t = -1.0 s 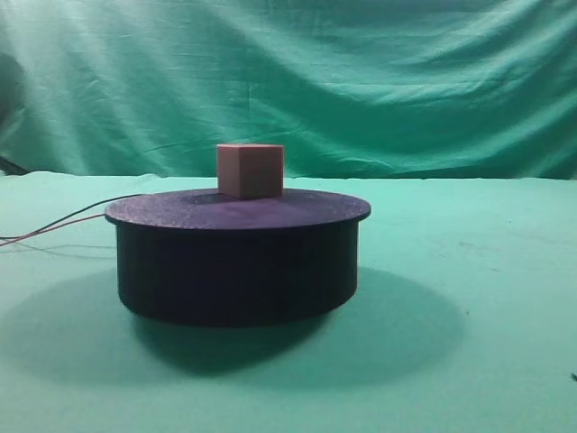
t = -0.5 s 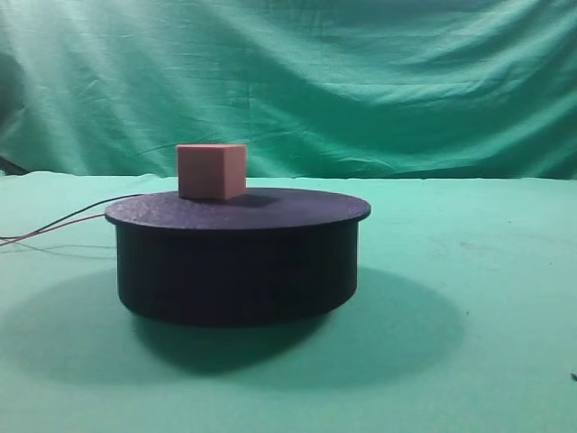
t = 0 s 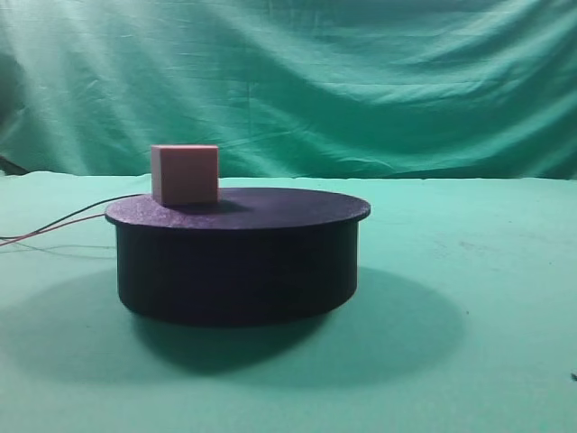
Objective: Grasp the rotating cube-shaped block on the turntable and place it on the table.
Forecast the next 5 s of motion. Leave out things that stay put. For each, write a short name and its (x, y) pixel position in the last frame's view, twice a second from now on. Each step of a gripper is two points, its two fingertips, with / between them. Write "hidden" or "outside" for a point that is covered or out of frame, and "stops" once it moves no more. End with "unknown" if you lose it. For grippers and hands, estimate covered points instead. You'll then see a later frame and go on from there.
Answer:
reddish-brown cube block: (185, 175) (182, 179) (215, 183) (257, 182) (293, 180) (302, 175) (304, 155) (396, 54) (544, 190) (531, 254) (523, 268)
robot gripper: outside outside outside outside (299, 9)/(399, 30) (250, 73)/(351, 101) (262, 170)/(339, 172) (358, 70)/(427, 76) (499, 206)/(564, 204) (529, 149)/(575, 157) outside

